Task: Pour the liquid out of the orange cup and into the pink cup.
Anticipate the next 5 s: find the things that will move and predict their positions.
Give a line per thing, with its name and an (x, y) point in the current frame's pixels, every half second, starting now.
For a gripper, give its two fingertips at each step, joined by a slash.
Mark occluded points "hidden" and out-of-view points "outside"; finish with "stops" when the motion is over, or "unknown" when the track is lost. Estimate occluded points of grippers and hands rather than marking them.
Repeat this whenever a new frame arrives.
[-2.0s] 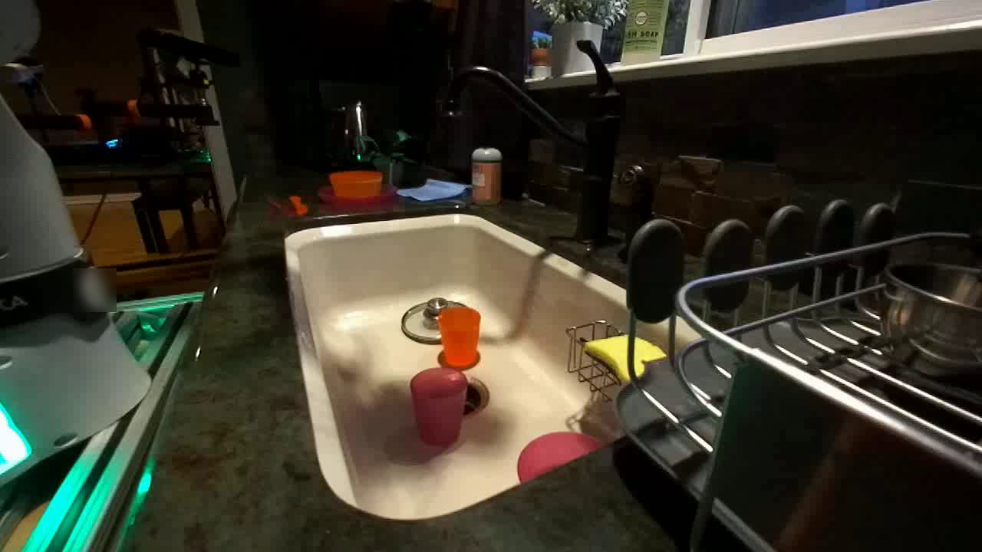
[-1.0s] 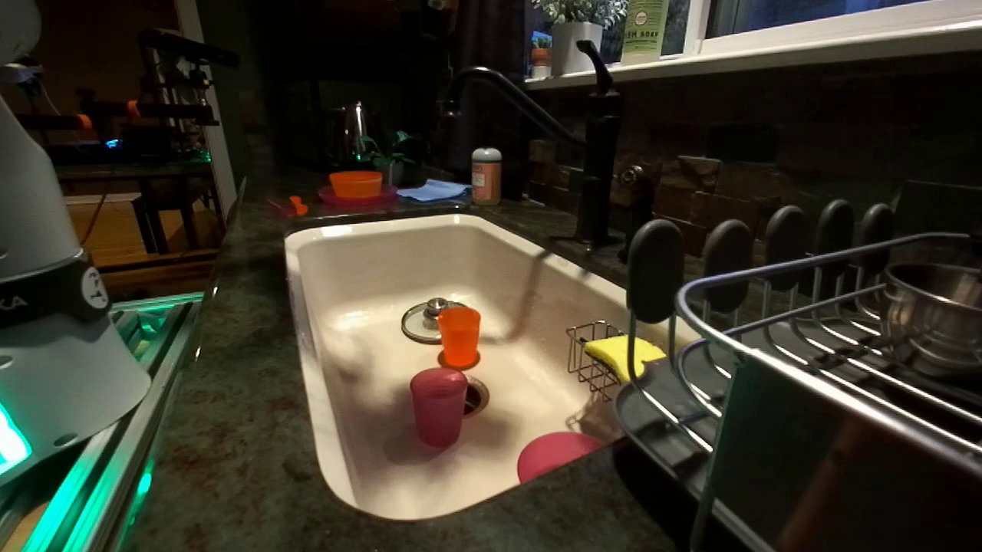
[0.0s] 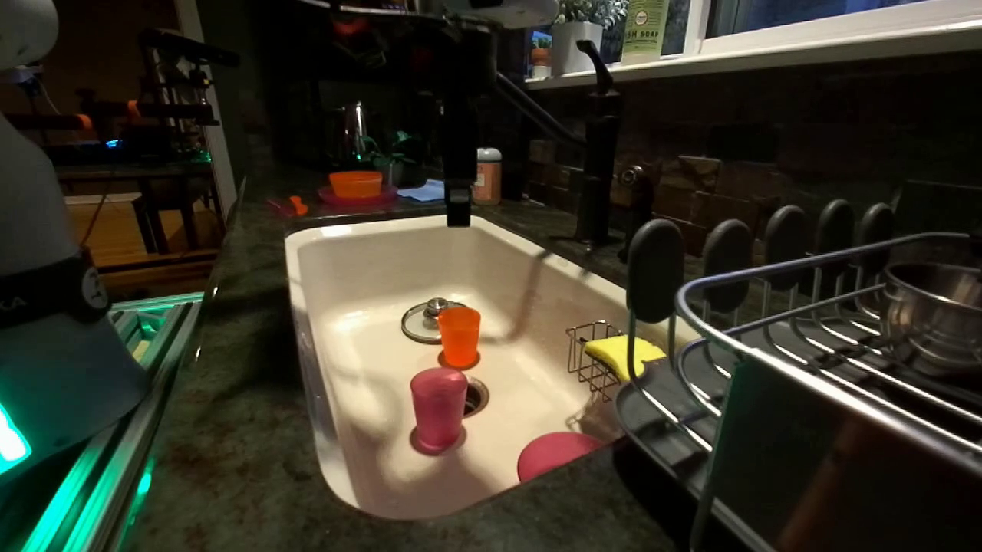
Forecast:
gripper: (460, 228)/(455, 208) (467, 245)/(465, 221) (435, 295)/(446, 261) (422, 347)/(411, 306) (440, 355)/(413, 316) (449, 352)/(421, 312) (473, 347)/(437, 313) (489, 350)/(451, 319) (497, 354)/(461, 323) (500, 354)/(466, 324) (491, 353)/(471, 334)

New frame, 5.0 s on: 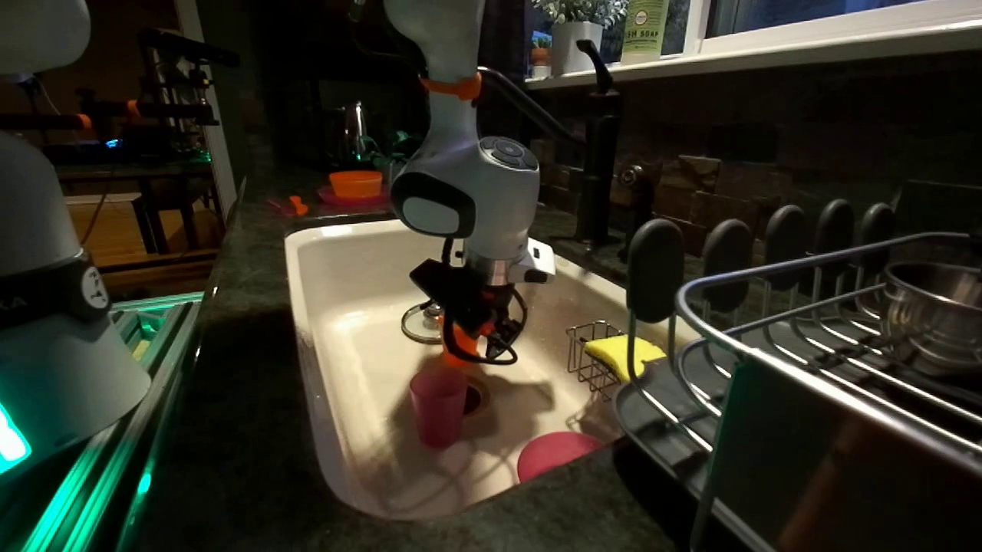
orange plastic cup: (459, 337) (467, 336) (469, 327) (472, 319) (474, 320) (475, 324) (456, 324) (439, 309) (436, 301) (434, 307) (433, 313)
gripper: (491, 353)/(471, 334) (482, 340)/(480, 339) (489, 333)/(487, 331) (489, 325)/(487, 324) (500, 313)/(497, 312) (501, 315)/(498, 314) (482, 316)/(479, 316) (469, 299)/(466, 300) (467, 288)/(464, 289) (470, 289)/(467, 291) (465, 297)/(462, 299)

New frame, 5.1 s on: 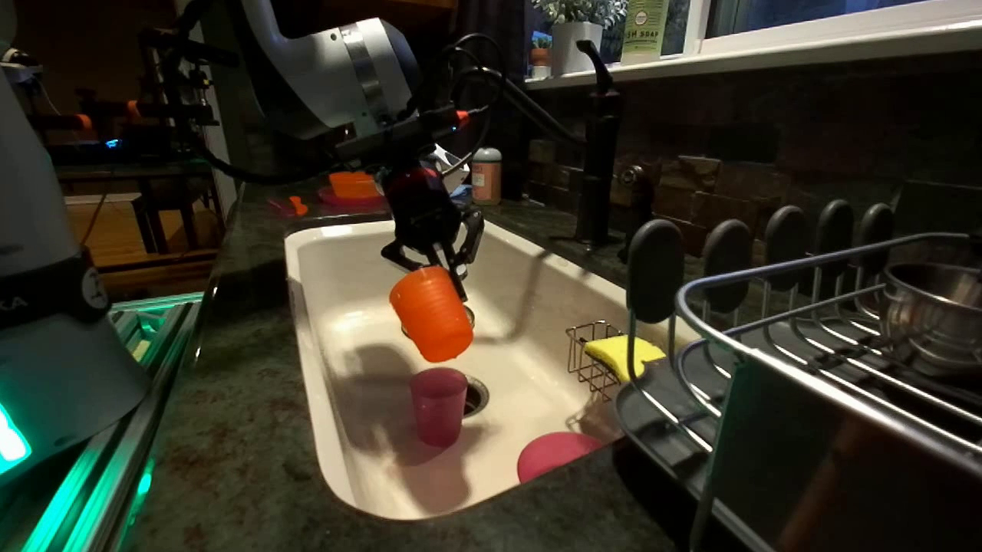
orange plastic cup: (433, 314) (433, 309) (436, 306) (442, 307) (444, 311) (444, 312) (446, 309) (449, 305) (452, 299) (454, 293) (457, 284)
gripper: (466, 298)/(462, 300) (467, 295)/(463, 297) (466, 288)/(462, 290) (475, 291)/(472, 293) (474, 297)/(471, 299) (475, 296)/(472, 297) (476, 294)/(473, 295) (481, 289)/(478, 290) (483, 285)/(480, 287) (485, 279)/(482, 281) (487, 271)/(484, 273)

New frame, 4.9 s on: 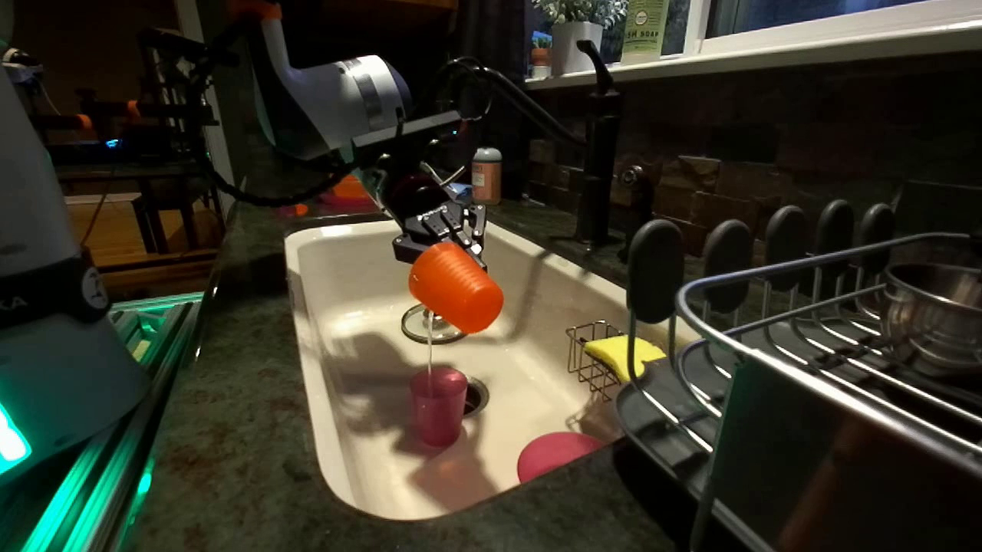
orange plastic cup: (456, 287) (459, 276) (460, 270) (460, 268) (460, 265) (462, 267) (463, 275) (463, 290) (462, 294) (460, 297) (471, 297)
gripper: (486, 274)/(483, 276) (489, 264)/(486, 265) (490, 258)/(487, 260) (490, 255)/(487, 256) (490, 254)/(486, 256) (490, 255)/(487, 256) (492, 263)/(489, 264) (493, 277)/(489, 278) (488, 274)/(485, 275) (490, 282)/(486, 283) (497, 281)/(494, 283)

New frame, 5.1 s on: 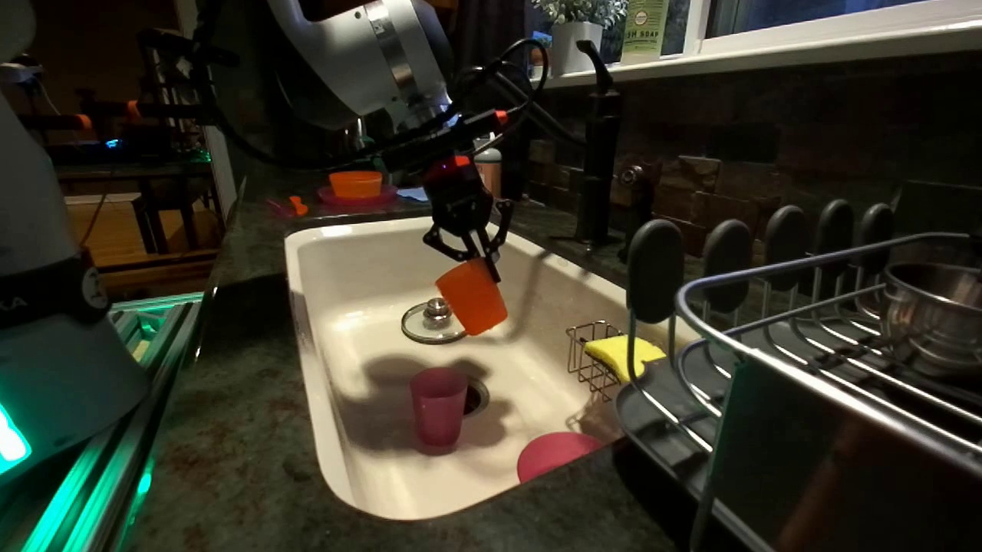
orange plastic cup: (473, 297) (473, 309) (471, 318) (477, 328) (480, 339) (483, 349) (485, 359) (479, 373) (479, 388) (483, 386) (492, 382)
gripper: (499, 281)/(495, 283) (499, 293)/(496, 294) (497, 303)/(494, 304) (500, 317)/(497, 318) (510, 323)/(507, 324) (509, 341)/(506, 341) (510, 350)/(507, 350) (504, 365)/(501, 365) (504, 379)/(501, 379) (508, 378)/(505, 378) (523, 381)/(508, 380)

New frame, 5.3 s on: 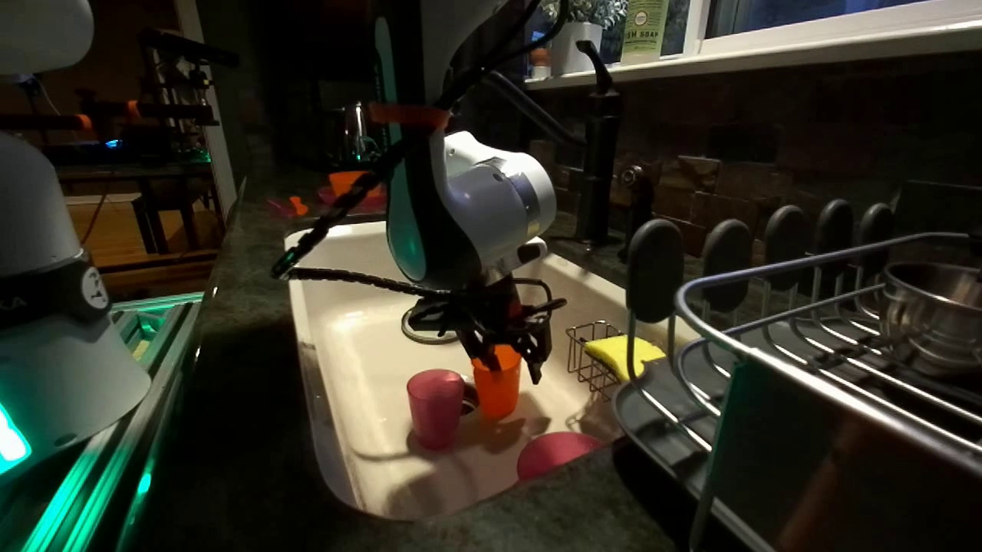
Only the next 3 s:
gripper: (536, 379)/(502, 377) (551, 343)/(501, 346) (536, 333)/(487, 333) (522, 328)/(476, 325) (499, 315)/(454, 313) (497, 286)/(451, 290) (492, 276)/(450, 277)

